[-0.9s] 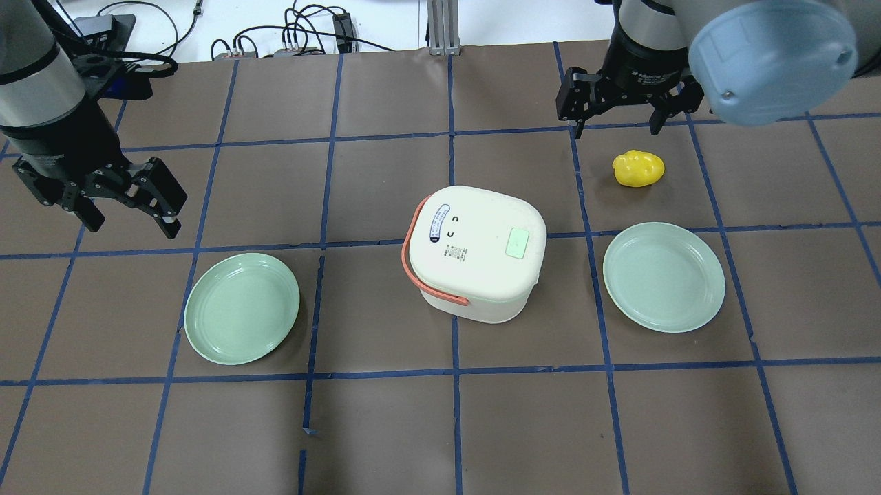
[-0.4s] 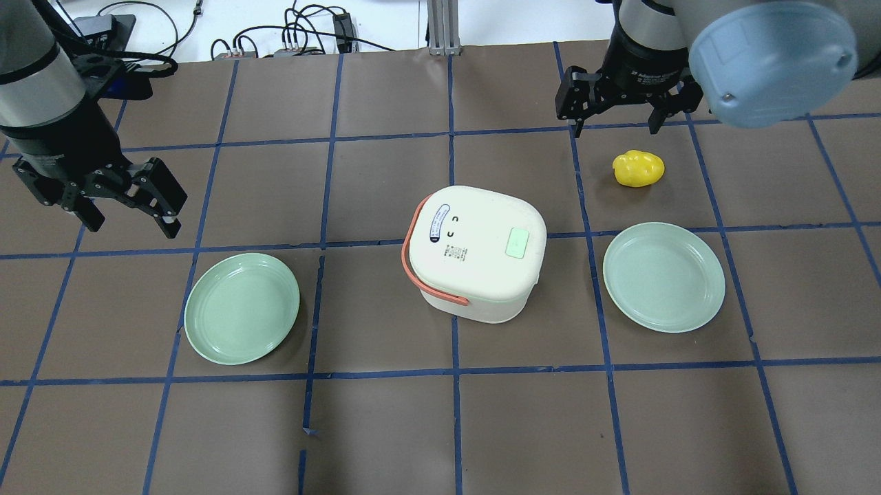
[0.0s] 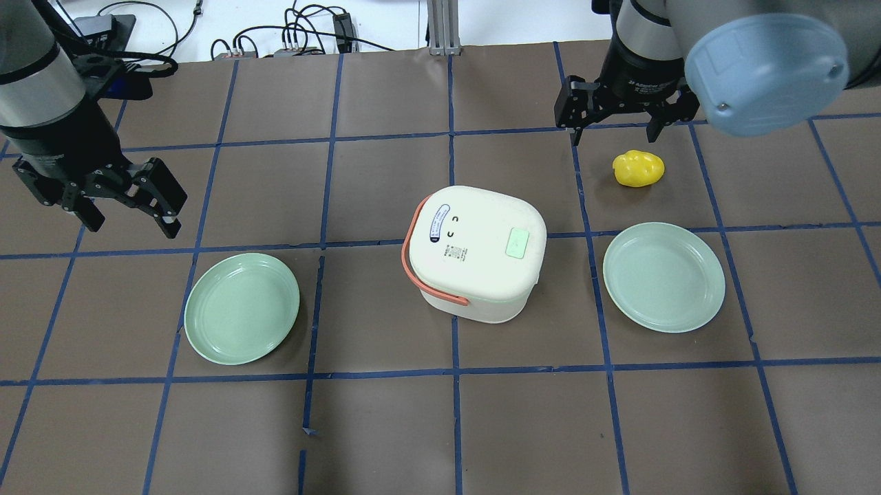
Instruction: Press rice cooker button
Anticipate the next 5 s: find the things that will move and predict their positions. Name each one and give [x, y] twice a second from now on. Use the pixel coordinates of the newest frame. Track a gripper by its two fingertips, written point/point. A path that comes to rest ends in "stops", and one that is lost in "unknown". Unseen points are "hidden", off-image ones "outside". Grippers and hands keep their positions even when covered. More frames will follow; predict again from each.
robot's right gripper: [578, 138]/[648, 135] [578, 137]/[648, 134] [575, 141]/[645, 137] [543, 167]/[609, 170] [530, 218]/[562, 222] [539, 242]/[539, 242] [527, 245]/[527, 245] [523, 246]/[523, 246] [519, 252]/[519, 252] stops

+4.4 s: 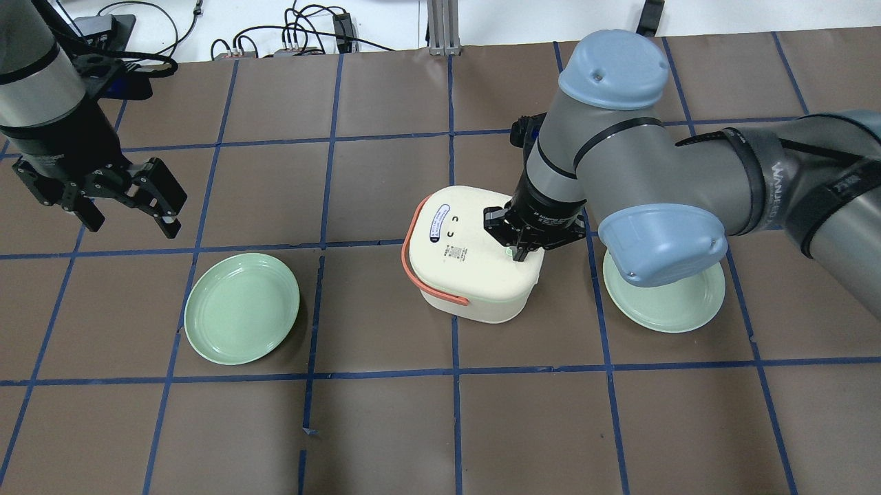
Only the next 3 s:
white rice cooker lid: [478, 242] [477, 240] [477, 238] [473, 234] [454, 219] [434, 203] [420, 193]
robot's right gripper: [519, 254]/[519, 254] [518, 254]/[518, 254] [518, 249]/[519, 249] [512, 182]/[552, 186] [554, 130]/[618, 131] [579, 129]/[648, 128] [588, 146]/[659, 145]

